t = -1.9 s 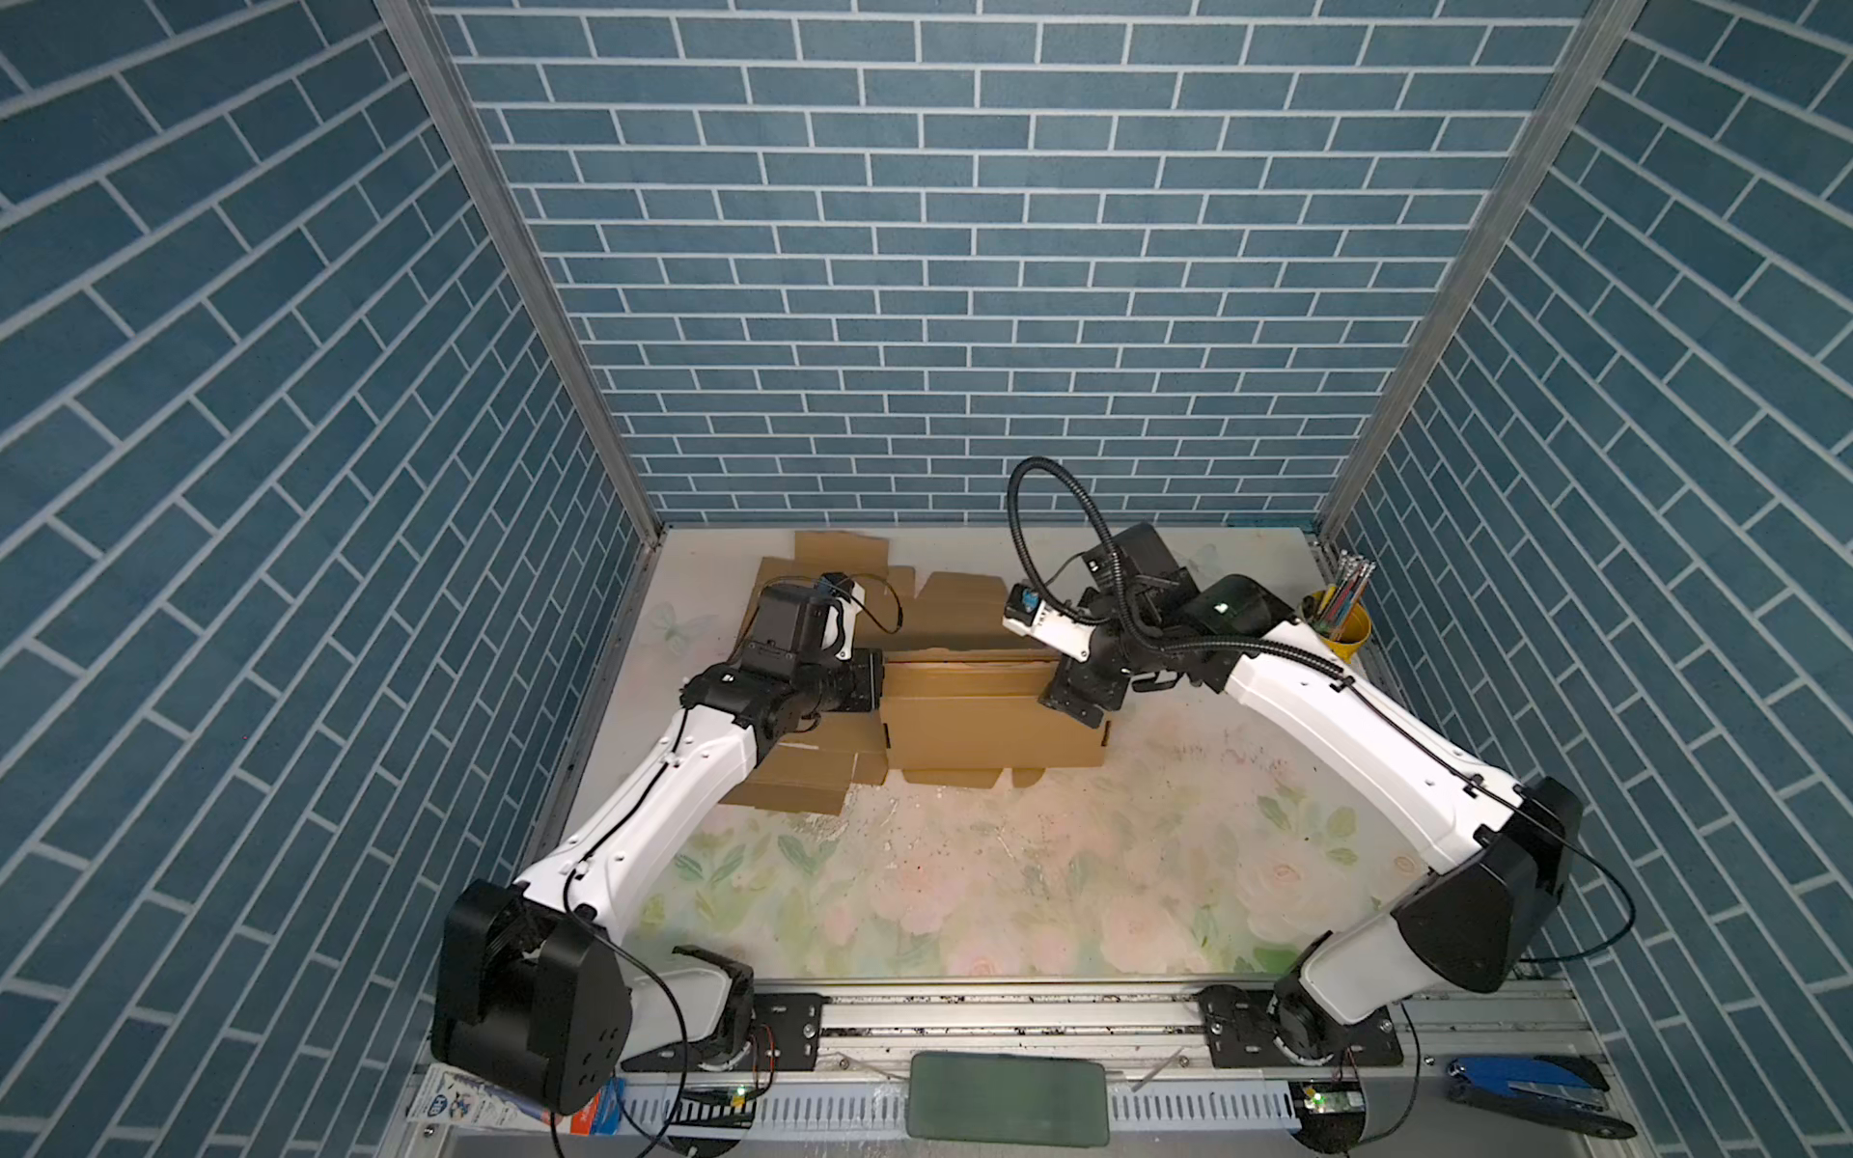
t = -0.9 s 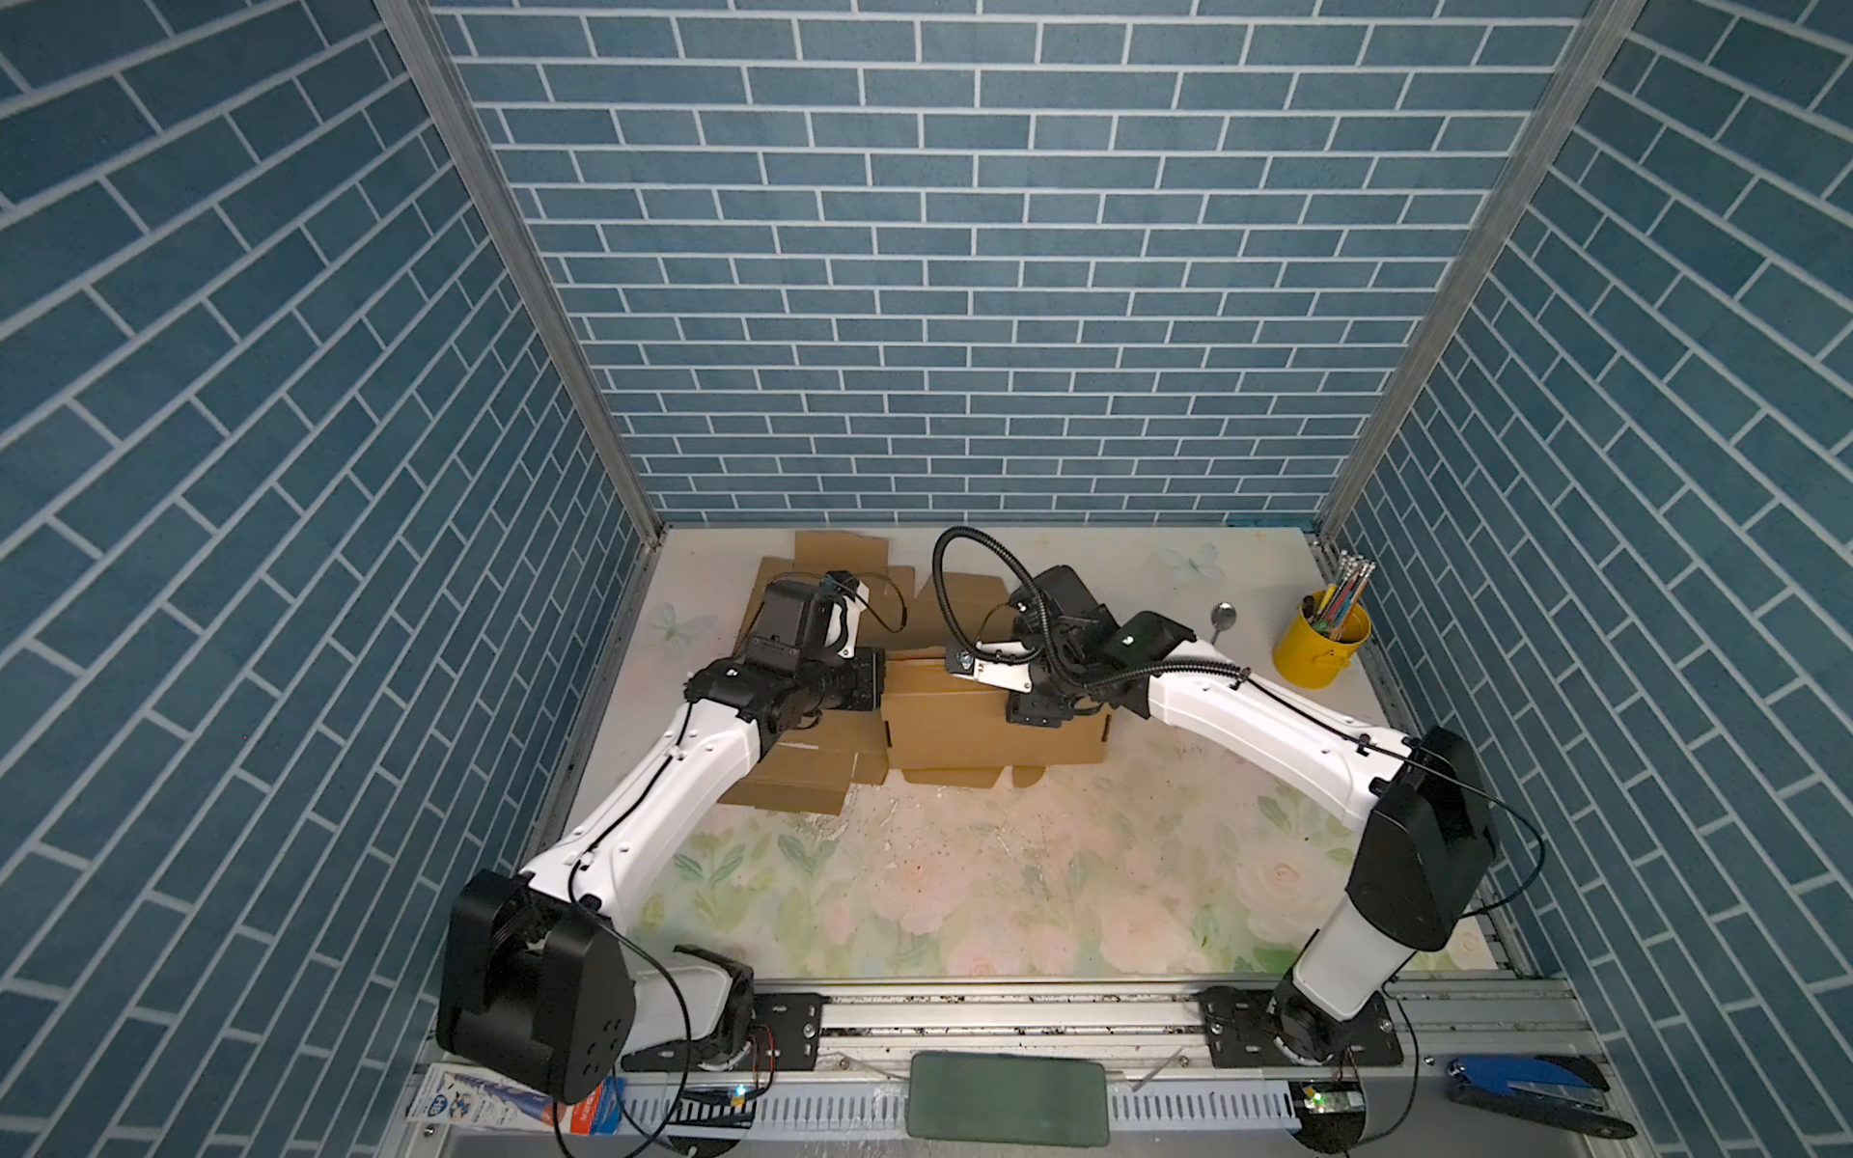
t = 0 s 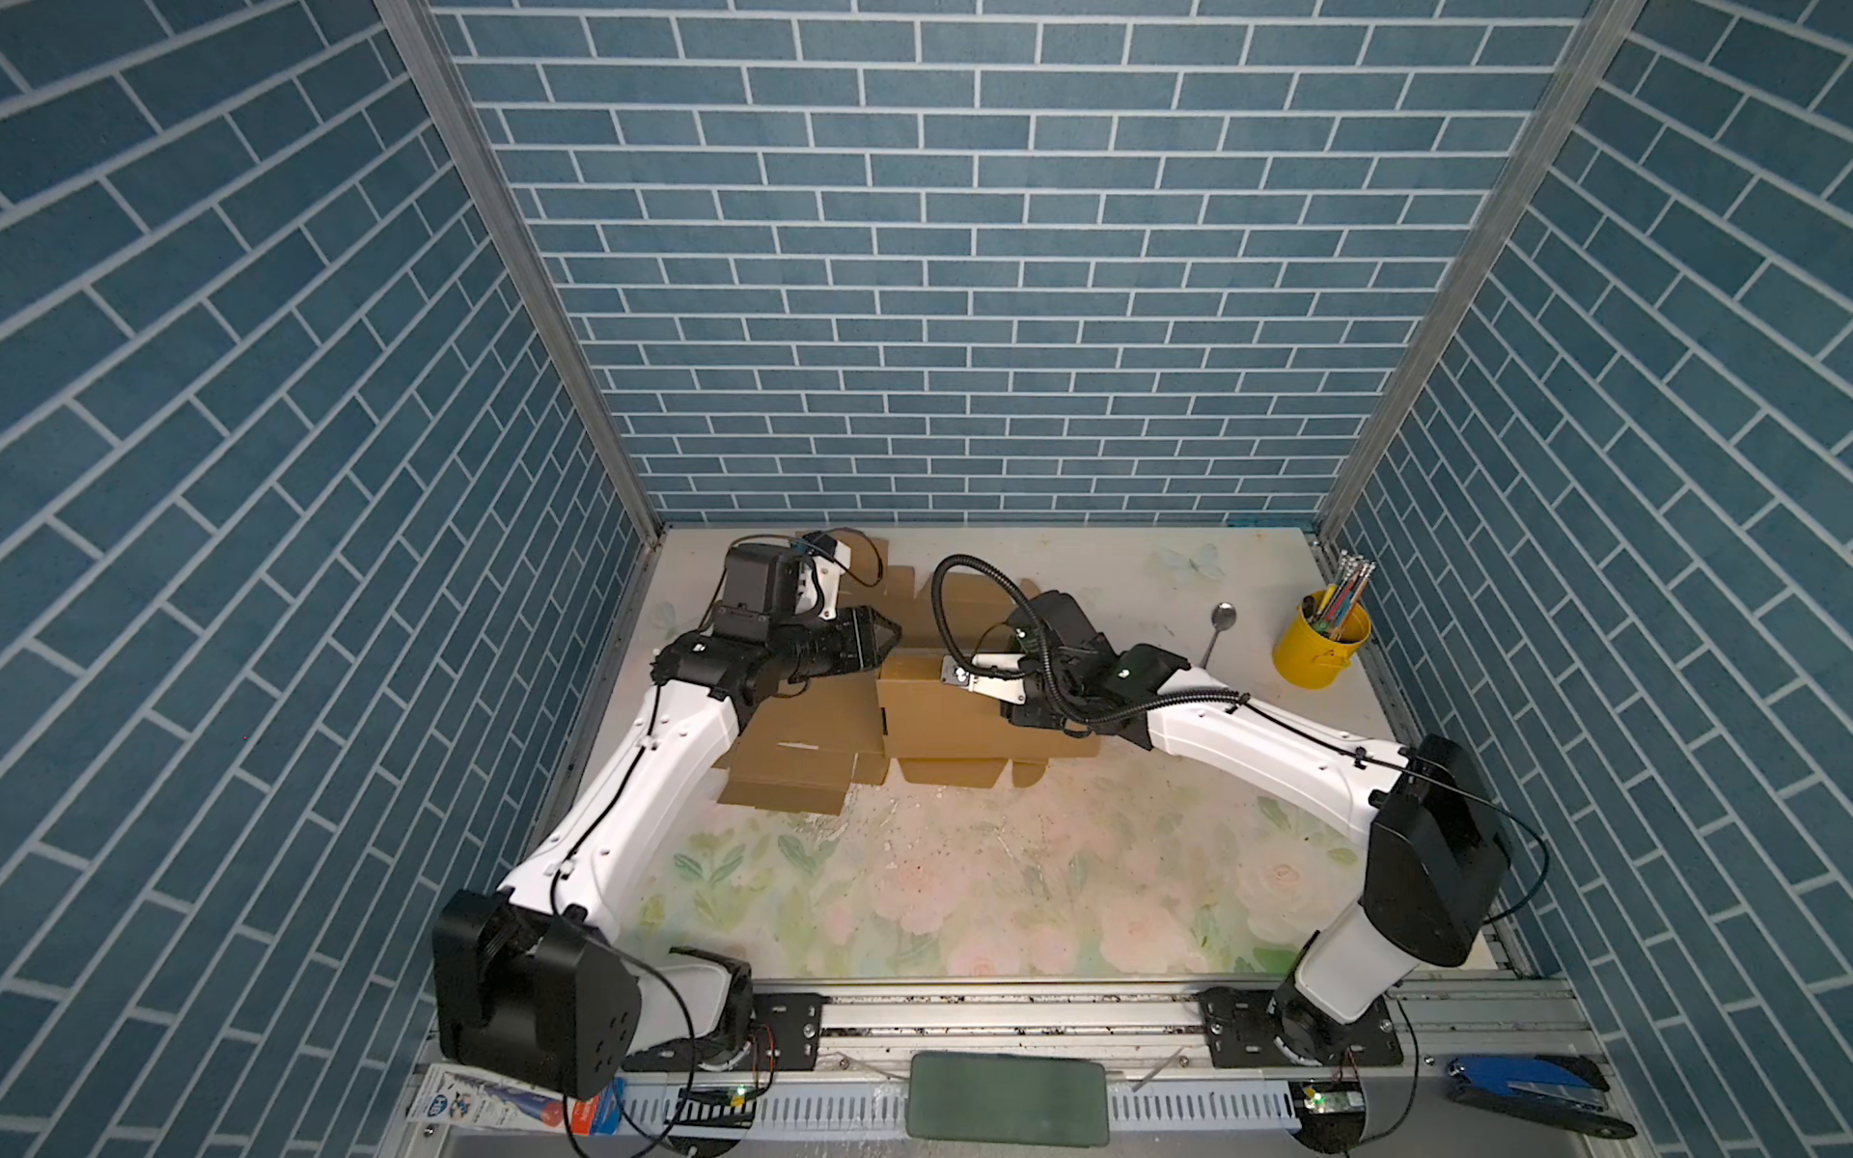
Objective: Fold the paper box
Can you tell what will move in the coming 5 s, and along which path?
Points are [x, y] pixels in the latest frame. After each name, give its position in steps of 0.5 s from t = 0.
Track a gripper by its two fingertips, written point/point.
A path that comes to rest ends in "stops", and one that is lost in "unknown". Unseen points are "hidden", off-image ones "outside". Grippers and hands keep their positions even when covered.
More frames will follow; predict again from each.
folded cardboard box: [987, 706] [987, 706] [993, 701] [993, 701] [993, 705] [994, 708] [997, 710] [1001, 710] [1089, 680] [1188, 651] [1191, 670]
robot's left gripper: [871, 637]/[899, 632] [873, 670]/[905, 666] [878, 663]/[908, 659] [879, 662]/[908, 659] [882, 666]/[904, 664] [882, 671]/[903, 670] [880, 680]/[902, 680] [867, 686]/[900, 685] [831, 607]/[885, 611] [814, 601]/[875, 601] [802, 603]/[871, 598]
robot's right gripper: [1005, 692]/[1009, 655] [1001, 700]/[1010, 654] [1090, 624]/[1132, 605] [1095, 663]/[1126, 675] [1095, 672]/[1119, 682] [1097, 667]/[1134, 672] [996, 711]/[1024, 652] [1002, 720]/[1009, 682] [1079, 686]/[1086, 662] [1200, 664]/[1208, 641] [1193, 699]/[1206, 664]

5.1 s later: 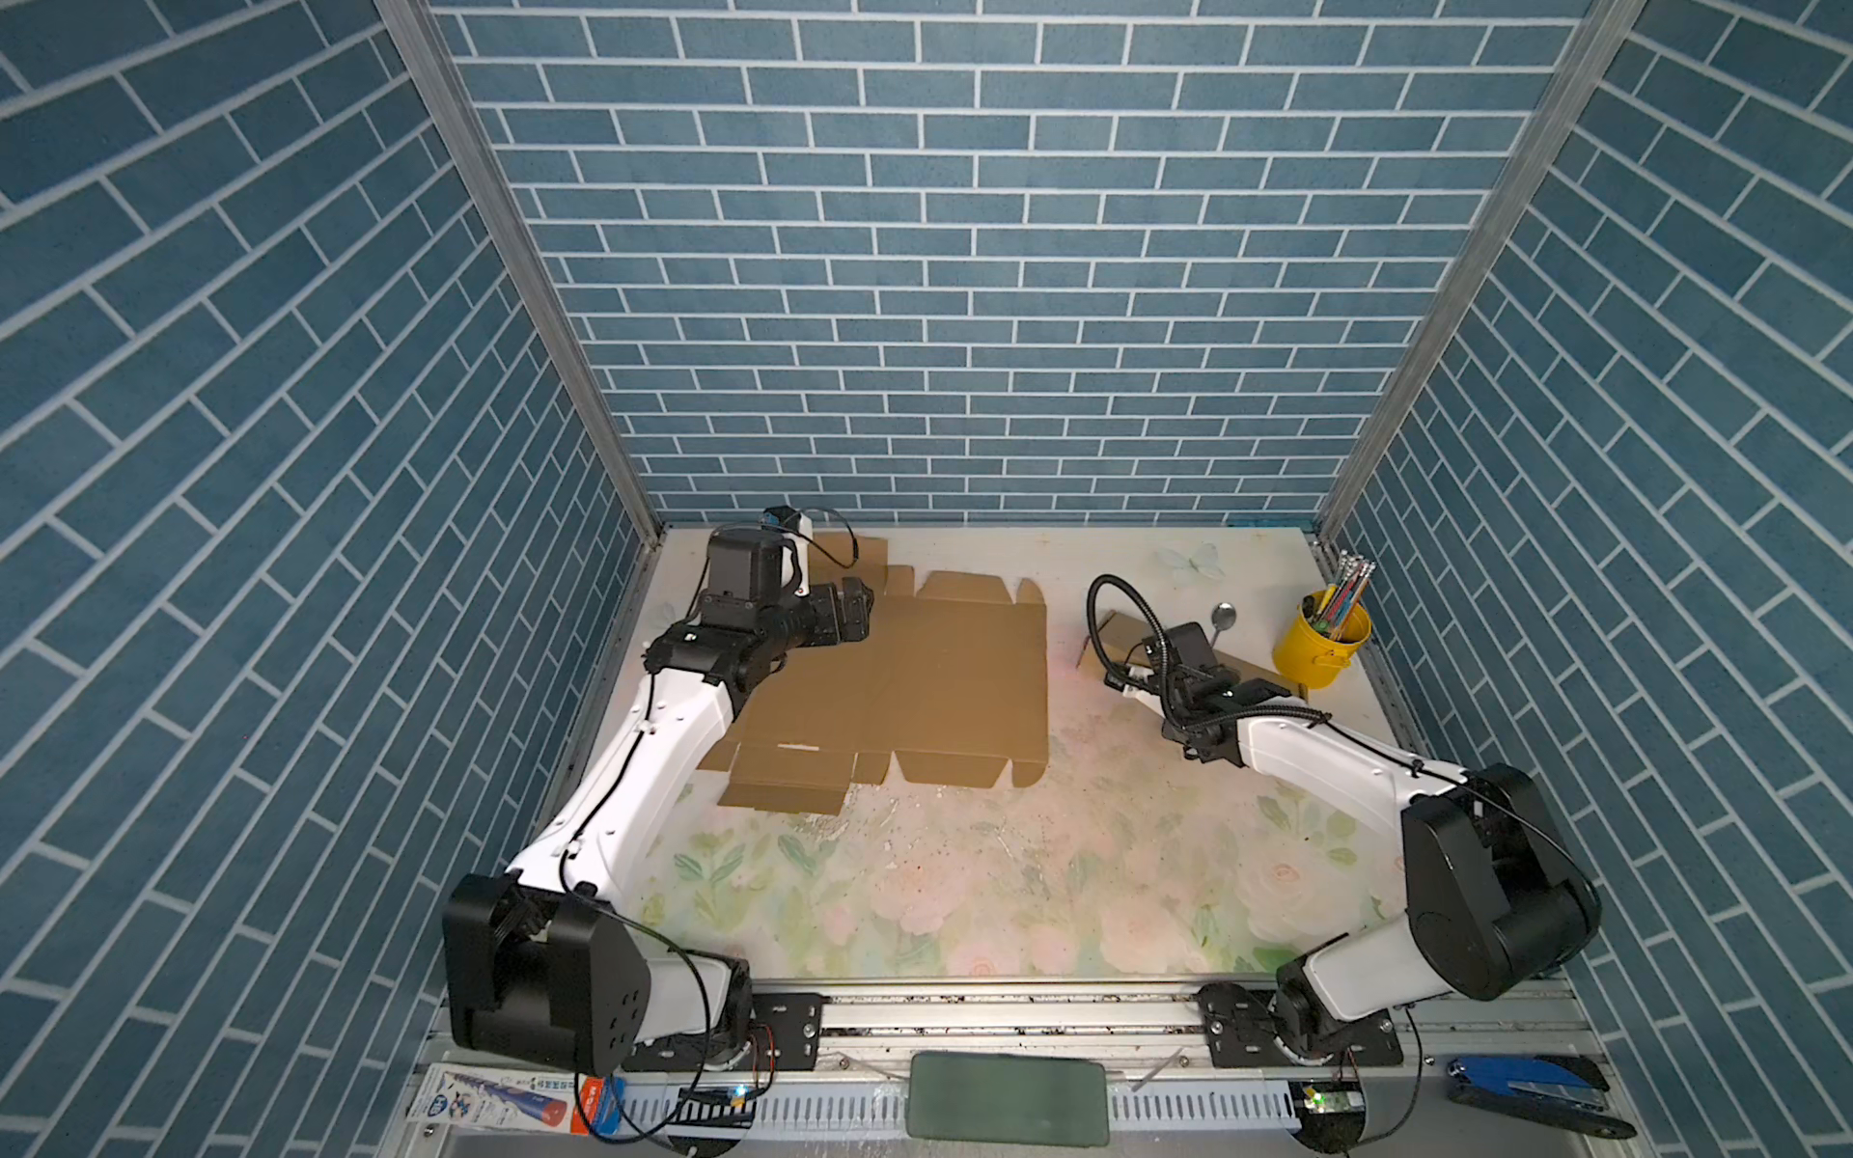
folded cardboard box: [1190, 675] [1173, 718] [1148, 707] [1123, 695] [1109, 695] [1117, 730] [1123, 758] [1177, 785] [1222, 805] stops
robot's left gripper: [802, 601]/[871, 595] [832, 608]/[900, 614] [872, 659]/[938, 672] [868, 678]/[934, 688] [871, 658]/[932, 659] [926, 639]/[984, 642] [968, 650]/[1024, 657] [1056, 731]/[1107, 736] [1126, 755]/[1173, 751] [1157, 776]/[1202, 775] [945, 662]/[988, 653]
robot's right gripper: [1194, 714]/[1207, 675] [1190, 761]/[1205, 716] [1132, 747]/[1154, 706] [1073, 677]/[1112, 662] [1085, 691]/[1120, 671] [1137, 806]/[1174, 741] [1124, 779]/[1176, 737] [1165, 682]/[1233, 679] [1195, 670]/[1253, 679] [1159, 666]/[1207, 680] [1054, 688]/[1094, 697]

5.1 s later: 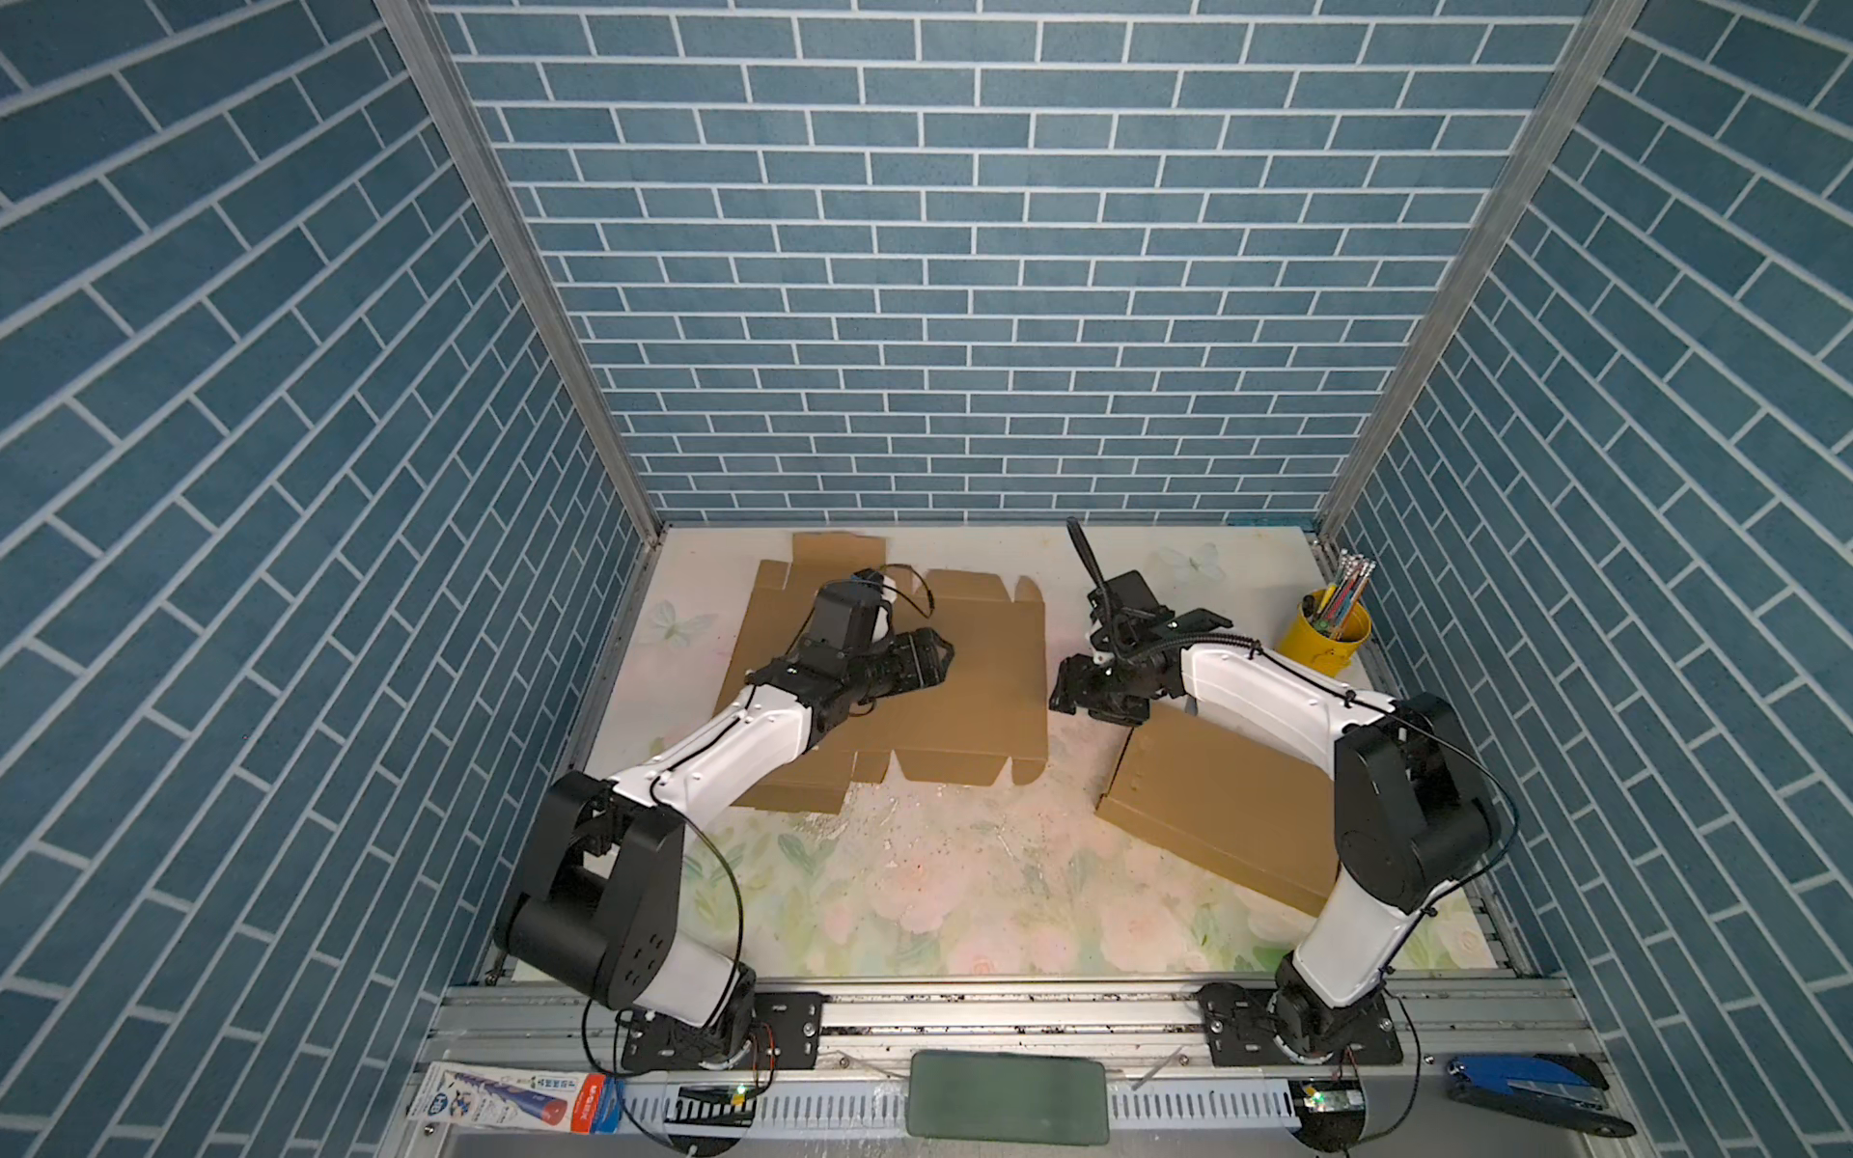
folded cardboard box: [1228, 808] [1251, 816] [1273, 825] stops
flat cardboard box blank: [883, 672] [883, 672] [883, 672] [901, 684] [929, 703] [954, 706] [958, 706] [966, 704] [949, 689] [912, 674] [901, 671]
robot's left gripper: [907, 662]/[953, 651] [739, 675]/[789, 649] [678, 673]/[731, 641] [674, 666]/[726, 633] [677, 644]/[729, 612] [739, 738]/[787, 707] [792, 756]/[830, 724] [820, 728]/[839, 709] [822, 703]/[823, 702] [775, 719]/[775, 718] [801, 730]/[801, 729]
robot's right gripper: [1053, 704]/[1094, 713] [1063, 749]/[1110, 747] [843, 808]/[872, 744] [809, 787]/[811, 763] [916, 818]/[910, 797] [1016, 799]/[1017, 760] [1017, 806]/[1038, 765] [1034, 761]/[1067, 734] [1075, 731]/[1119, 718] [1086, 715]/[1112, 721] [1030, 712]/[1068, 744]

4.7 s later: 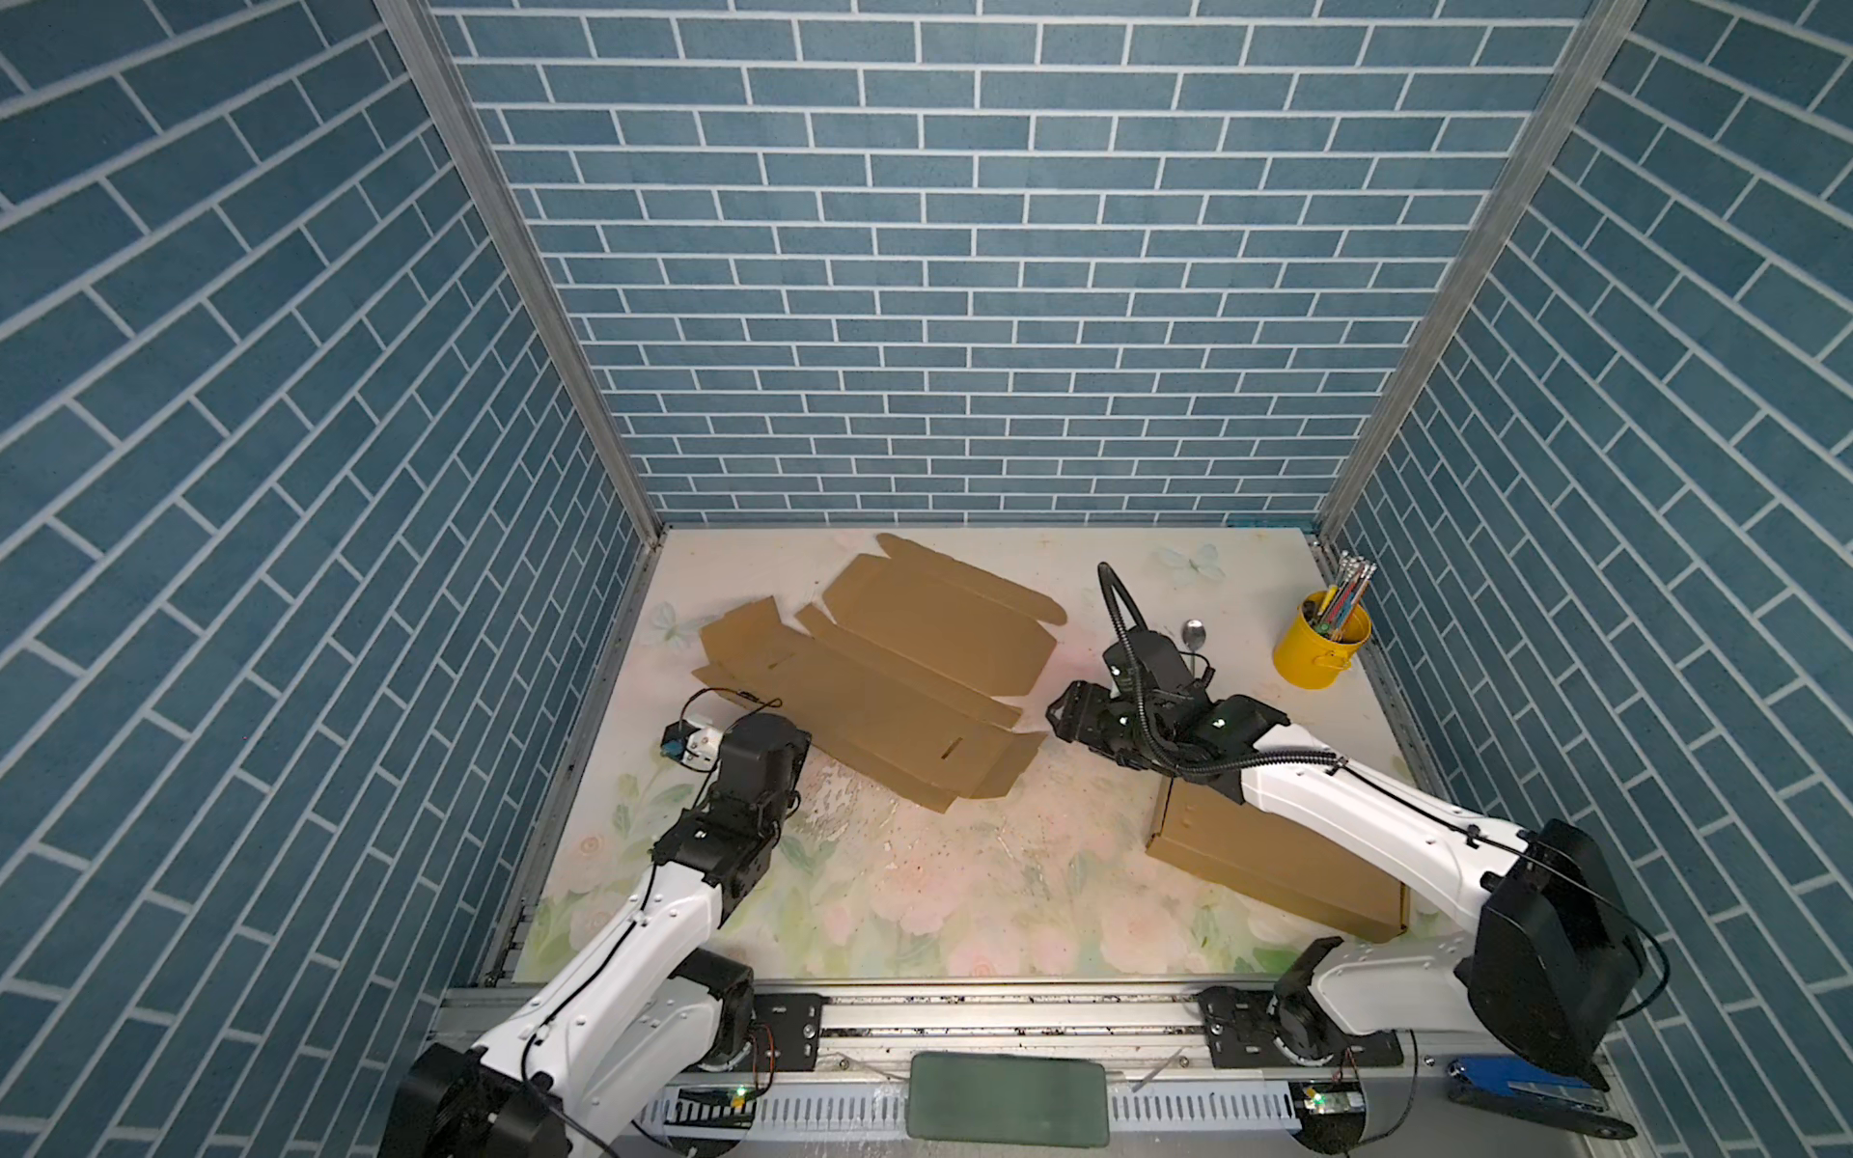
flat cardboard box blank: [895, 669] [906, 673] [916, 680] [916, 711] [918, 754] [944, 721] [944, 721] [943, 720] [939, 713] [918, 718] [958, 730]
robot's left gripper: [783, 725]/[783, 725] [810, 733]/[811, 732] [814, 743]/[823, 726] [790, 736]/[822, 705] [804, 705]/[846, 682] [821, 690]/[862, 671] [865, 676]/[900, 665] [869, 673]/[902, 662] [858, 701]/[890, 687] [848, 727]/[876, 707] [802, 627]/[849, 612]
robot's right gripper: [1051, 710]/[1092, 729] [1034, 733]/[1070, 768] [1037, 753]/[1042, 762] [1041, 740]/[1042, 741] [1070, 725]/[1071, 725] [1061, 624]/[1088, 601] [1088, 689]/[1123, 692] [1048, 786]/[1087, 812] [1027, 766]/[1054, 793] [1042, 749]/[1044, 751] [1084, 662]/[1085, 662]

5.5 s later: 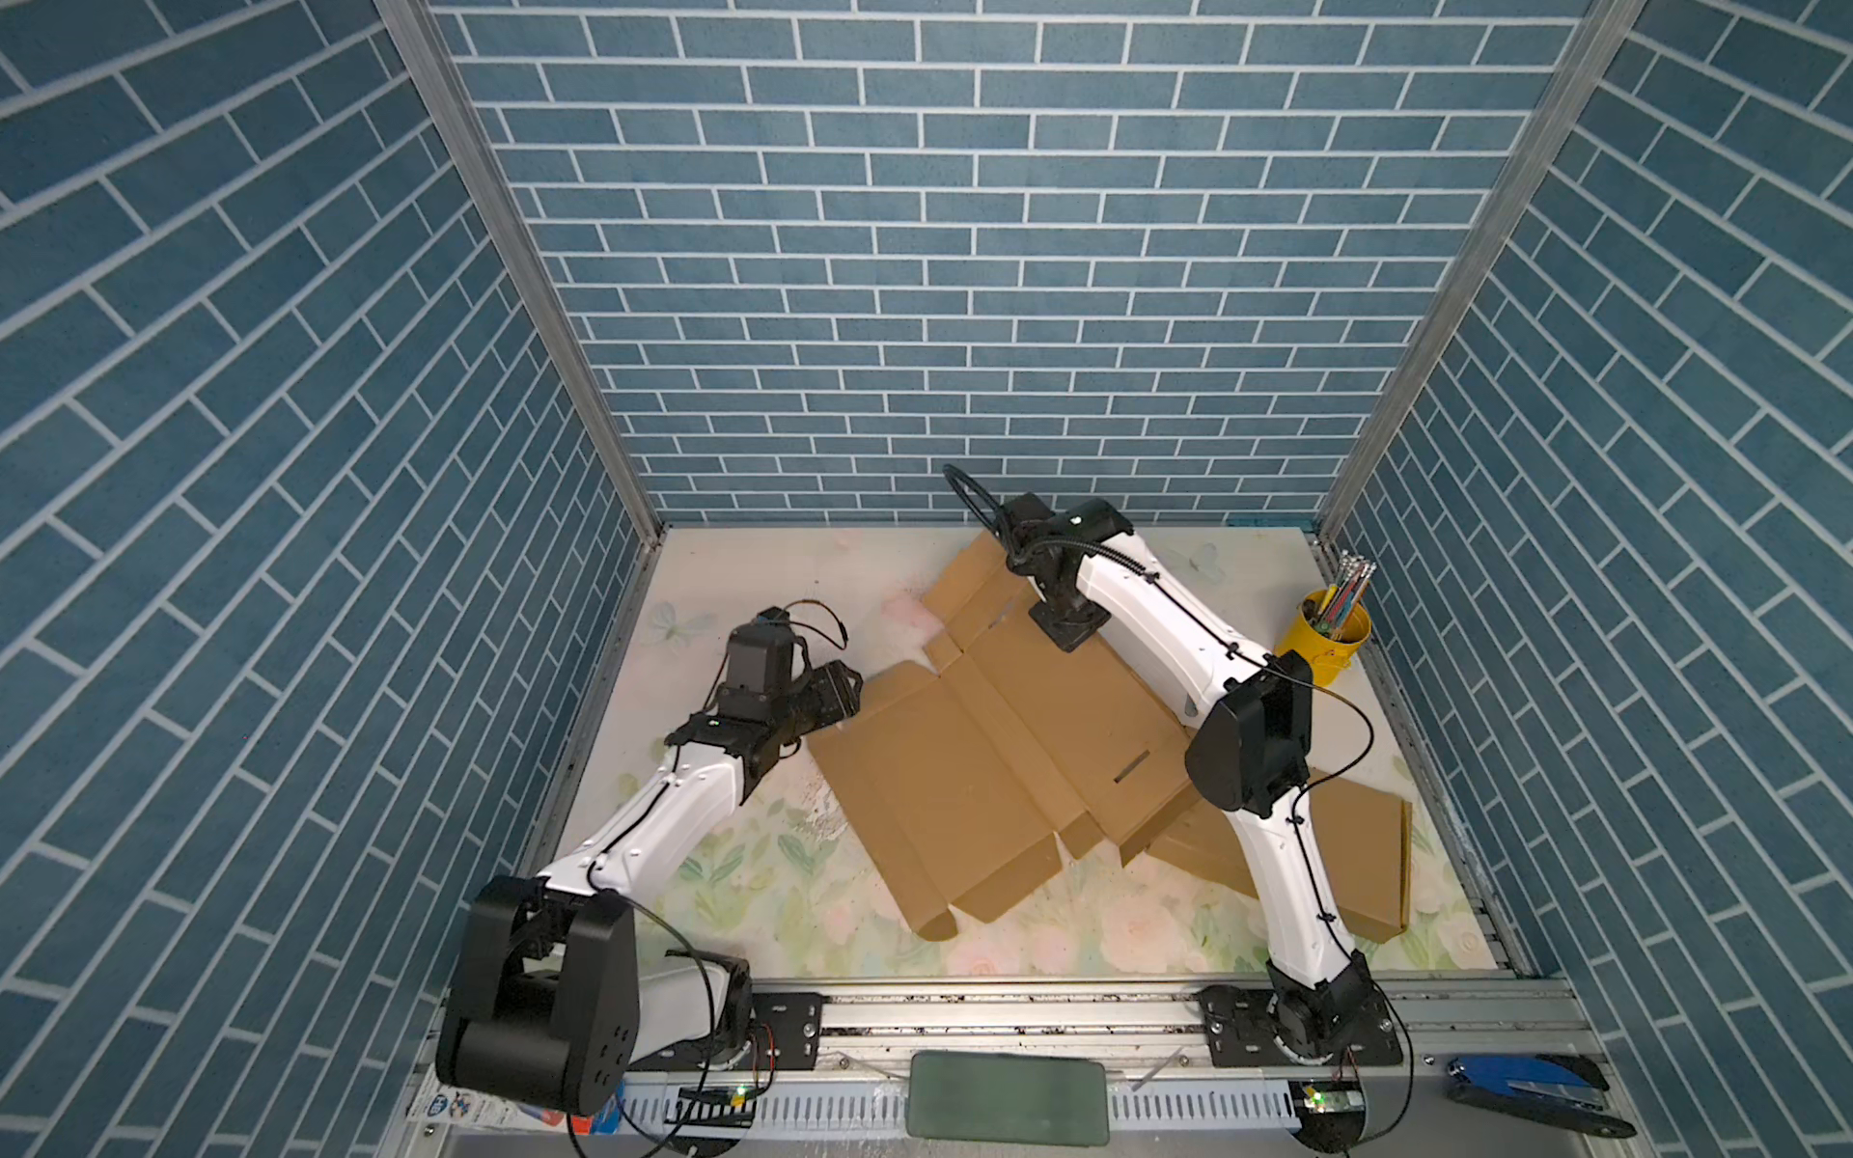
folded cardboard box: [1283, 828] [1283, 828] [1285, 828] [1291, 829] [1296, 831] [1297, 831] [1301, 831] [1303, 831] [1309, 835] [1332, 851] [1332, 851]
flat cardboard box blank: [1013, 738] [1023, 717] [1034, 718] [1032, 727] [1036, 729] [1037, 730] [1037, 730] [1037, 730] [1043, 737] [1057, 754] [1043, 704]
robot's left gripper: [825, 693]/[861, 679] [850, 710]/[889, 698] [755, 654]/[791, 632] [812, 574]/[853, 557] [889, 592]/[926, 578] [911, 608]/[941, 596] [900, 612]/[925, 597] [809, 608]/[837, 594] [860, 645]/[889, 634] [879, 680]/[911, 674] [851, 626]/[884, 617]
robot's right gripper: [1087, 623]/[1088, 622] [1039, 578]/[1039, 577] [1016, 609]/[1016, 608] [1015, 607]/[1015, 606] [1018, 603]/[1018, 602] [1017, 603]/[1017, 602] [1015, 602]/[1015, 601] [1015, 600]/[1016, 599] [1016, 602]/[1016, 600] [1027, 617]/[1027, 616] [1013, 580]/[1013, 579]

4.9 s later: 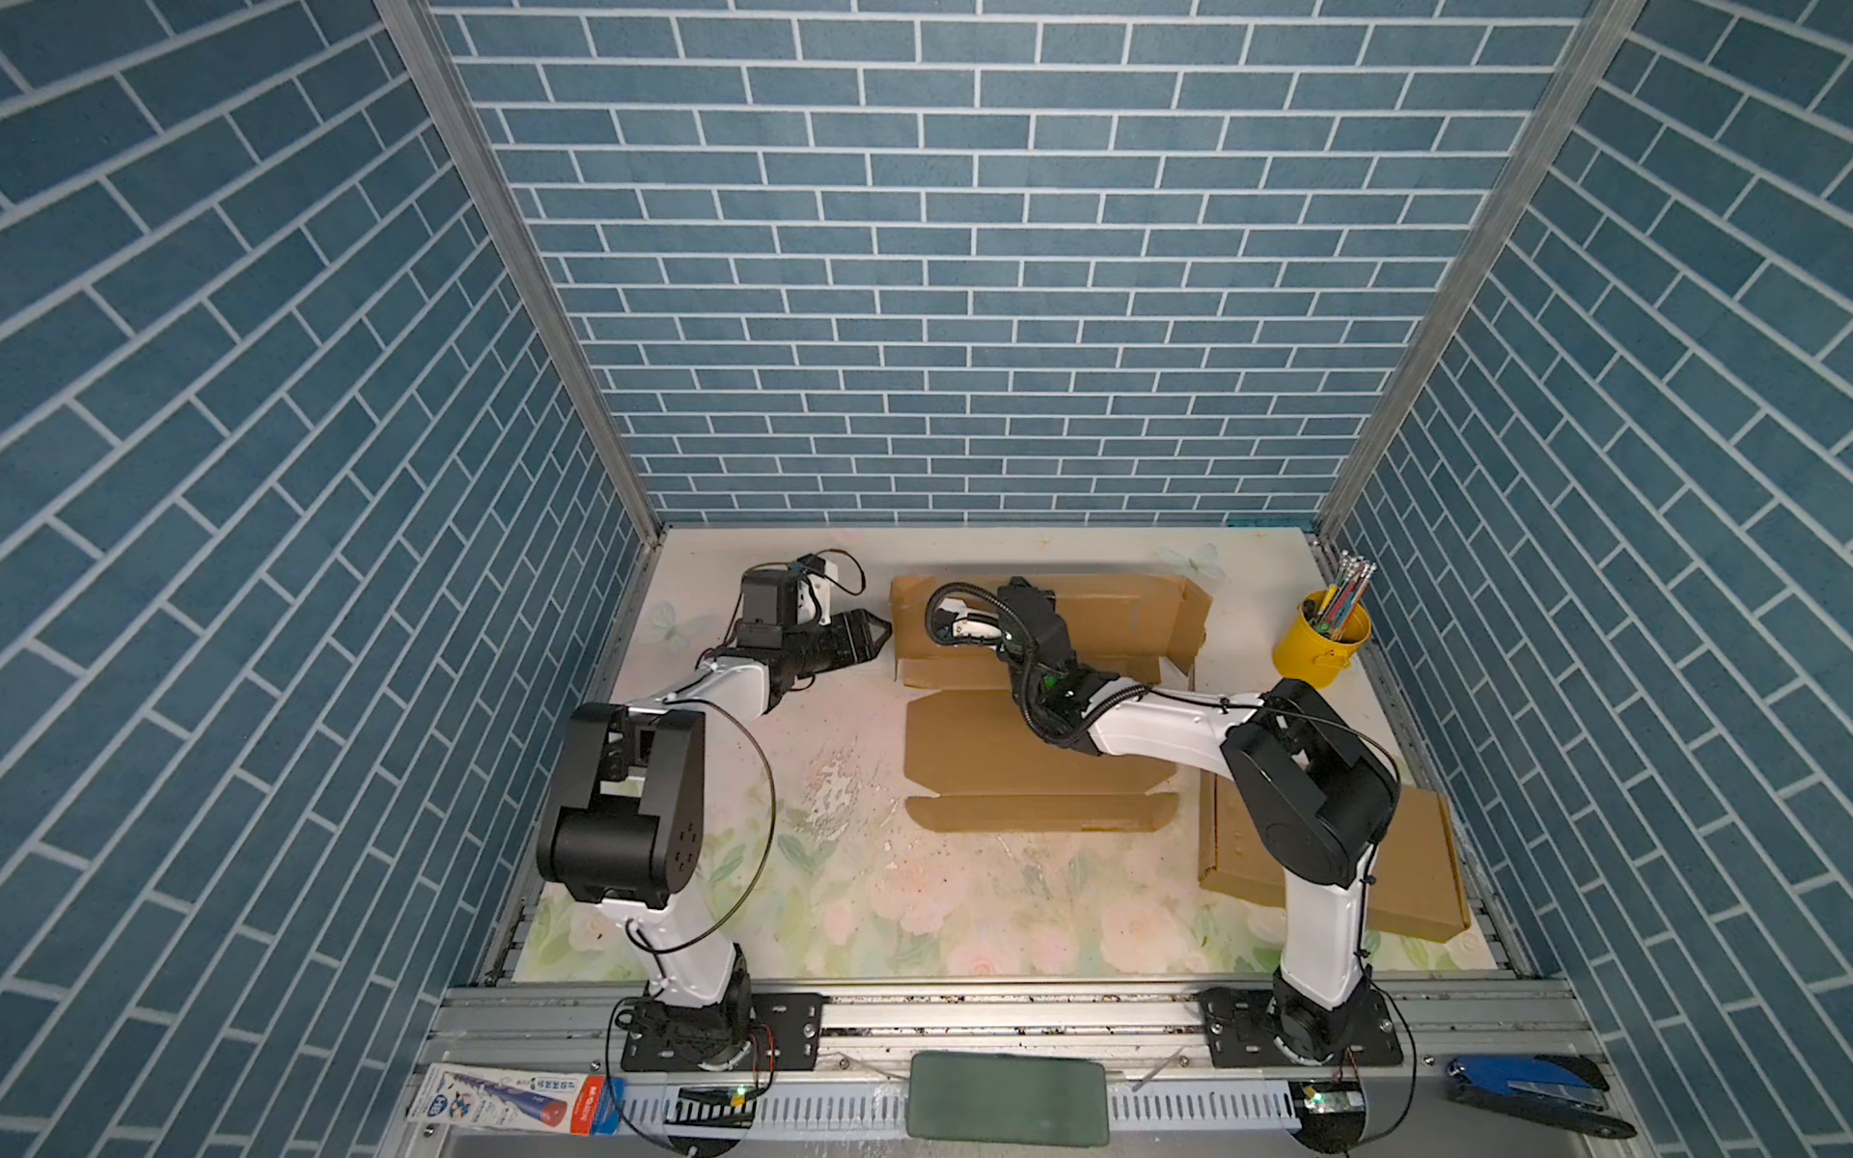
flat cardboard box blank: [1045, 703] [1034, 706] [1034, 706] [1042, 720] [1049, 756] [1013, 727] [979, 729] [979, 758] [979, 758] [995, 727] [1025, 730]
robot's left gripper: [859, 637]/[891, 628] [814, 615]/[850, 601] [818, 594]/[854, 585] [870, 623]/[901, 619] [855, 633]/[892, 626] [773, 583]/[822, 571] [913, 650]/[950, 645] [910, 731]/[937, 725] [907, 737]/[934, 732] [878, 655]/[909, 648] [840, 627]/[870, 618]
robot's right gripper: [1016, 581]/[1016, 580] [1010, 593]/[1010, 592] [1010, 595]/[1010, 593] [1012, 597]/[1012, 595] [1021, 623]/[1021, 622] [1040, 560]/[1041, 558] [1080, 655]/[1082, 655] [1103, 721]/[1139, 729] [1118, 754]/[1127, 757] [1128, 697]/[1129, 697] [1117, 628]/[1118, 627]

